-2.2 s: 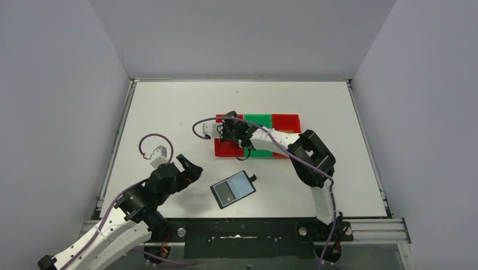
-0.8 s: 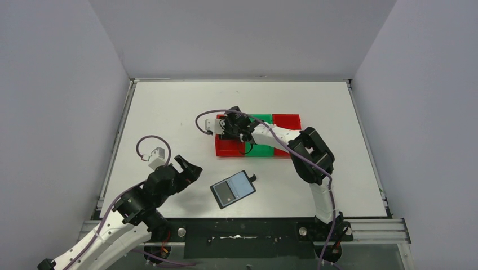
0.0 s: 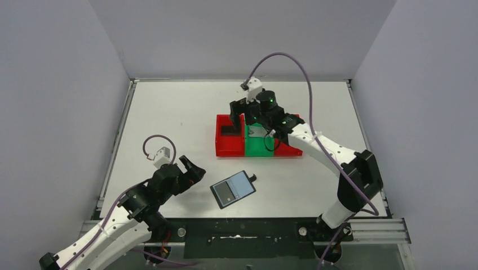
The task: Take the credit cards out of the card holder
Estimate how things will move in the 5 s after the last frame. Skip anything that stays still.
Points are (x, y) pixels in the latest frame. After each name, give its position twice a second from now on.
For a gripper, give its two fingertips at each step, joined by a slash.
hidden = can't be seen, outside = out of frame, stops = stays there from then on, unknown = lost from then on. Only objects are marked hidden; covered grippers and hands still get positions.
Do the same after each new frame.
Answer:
black card holder with clear sleeves: (233, 189) (233, 189) (234, 189) (236, 189) (238, 188) (238, 188) (238, 187) (239, 185) stops
black credit card: (225, 194) (225, 194) (226, 193) (227, 192) (229, 191) (230, 190) (230, 189) (231, 188) (232, 188) stops
robot's left gripper: (190, 180)/(204, 171) (205, 187)/(213, 182) (215, 195)/(221, 191) (218, 197)/(222, 195) (219, 190)/(221, 190) (225, 184)/(229, 182) (223, 190)/(227, 189) (224, 190)/(226, 190) stops
robot's right gripper: (229, 117)/(247, 109) (227, 181)/(237, 180) (226, 186)/(231, 186) (226, 188)/(230, 189) (228, 187)/(231, 187) (231, 181)/(236, 182) (232, 185)/(235, 186) (233, 184)/(234, 184) (237, 183)/(237, 183) stops

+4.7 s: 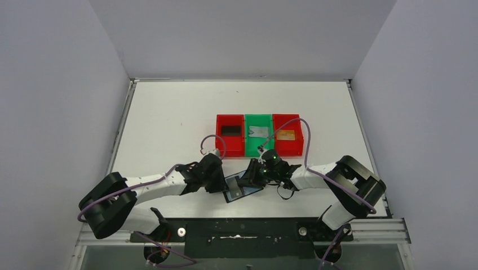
black credit card: (235, 188) (235, 187) (236, 187) (236, 186) (236, 186) (236, 186) (238, 182) (245, 172) (242, 143) hidden hidden
robot's left gripper: (227, 190)/(228, 189) (228, 189)/(228, 189) (228, 189)/(229, 189) (228, 189)/(229, 189) (228, 189)/(229, 189) (228, 189)/(229, 189) (227, 189)/(228, 189) (224, 186)/(230, 184) (210, 177)/(218, 174) (198, 182)/(208, 177) (196, 184)/(206, 179)
robot's right gripper: (238, 183)/(240, 184) (240, 183)/(240, 183) (240, 181)/(241, 182) (237, 181)/(238, 182) (239, 181)/(240, 181) (239, 181)/(240, 182) (242, 178)/(242, 178) (248, 170)/(248, 170) (246, 141)/(246, 141) (230, 124)/(230, 124) (229, 129)/(229, 129)

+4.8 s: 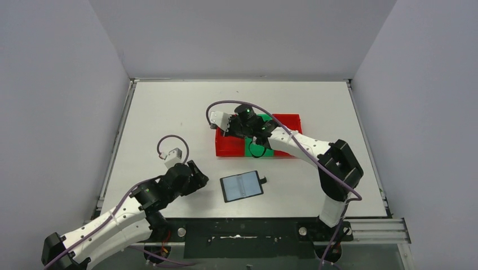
robot's left gripper: (197, 184)/(207, 179) (194, 184)/(205, 179) (193, 184)/(203, 179) (193, 184)/(203, 179) (194, 185)/(205, 180) (195, 183)/(205, 178) (195, 180)/(204, 173) (194, 178)/(204, 172) (195, 179)/(205, 173) (211, 184)/(219, 180) (199, 178)/(207, 172)
robot's right gripper: (228, 127)/(228, 127) (228, 131)/(228, 131) (228, 126)/(228, 125) (230, 132)/(231, 130) (229, 129)/(231, 123) (236, 141)/(248, 138) (228, 183)/(242, 181) (224, 186)/(238, 183) (229, 184)/(233, 183) (229, 179)/(239, 179) (221, 183)/(237, 180)

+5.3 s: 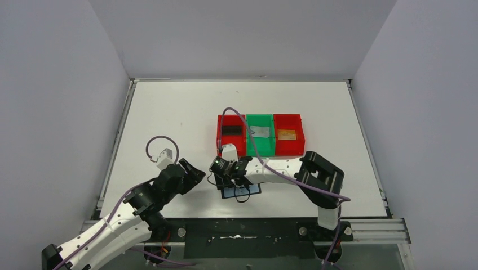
robot's left gripper: (196, 180)/(204, 174) (196, 180)/(203, 174) (196, 181)/(204, 175) (200, 180)/(208, 175) (221, 179)/(229, 175) (235, 187)/(241, 184) (246, 185)/(251, 183) (258, 183)/(262, 181) (223, 169)/(229, 166) (201, 172)/(206, 168) (199, 174)/(204, 170)
robot's right gripper: (222, 184)/(237, 180) (224, 183)/(233, 181) (225, 181)/(234, 180) (229, 180)/(234, 180) (234, 179)/(238, 180) (238, 178)/(242, 180) (241, 171)/(250, 177) (260, 165)/(272, 172) (240, 172)/(251, 174) (227, 181)/(242, 179) (231, 183)/(244, 181)

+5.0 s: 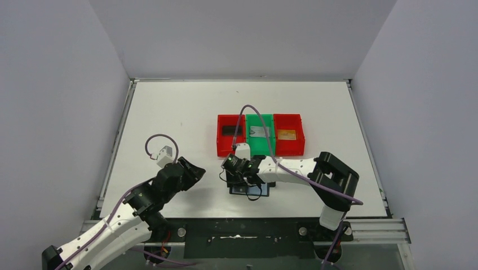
black card holder with clear sleeves: (249, 183) (251, 183) (252, 183) (253, 182) (255, 182) (260, 184) stops
robot's left gripper: (199, 174)/(204, 170) (200, 175)/(206, 171) (202, 175)/(207, 171) (205, 175)/(211, 171) (219, 175)/(225, 172) (244, 178)/(250, 177) (246, 183)/(252, 182) (245, 185)/(252, 187) (248, 181)/(255, 183) (255, 186)/(262, 187) (260, 186)/(262, 186)
robot's right gripper: (231, 183)/(244, 181) (234, 182)/(244, 181) (236, 183)/(245, 182) (239, 180)/(246, 180) (246, 177)/(252, 179) (255, 178)/(260, 180) stops

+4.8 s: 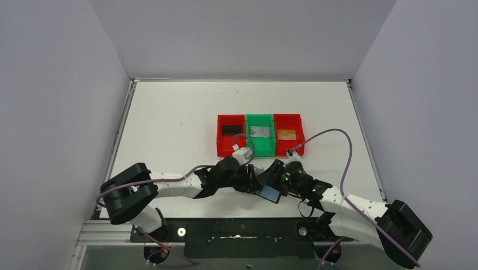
black card holder with clear sleeves: (264, 184) (261, 182) (248, 182) stops
robot's left gripper: (257, 186)/(262, 187) (256, 184)/(256, 184) (239, 182)/(239, 182) (247, 185)/(247, 185) (258, 191)/(265, 194) (239, 179)/(249, 179) (239, 178)/(249, 177) (242, 182)/(252, 182) (247, 185)/(256, 184) (250, 188)/(252, 187) (252, 186)/(252, 186)
robot's right gripper: (257, 177)/(262, 180) (254, 172)/(265, 178) (256, 165)/(269, 171) (261, 175)/(268, 179) (271, 174)/(278, 179) (264, 175)/(268, 178) (257, 180)/(262, 182) stops

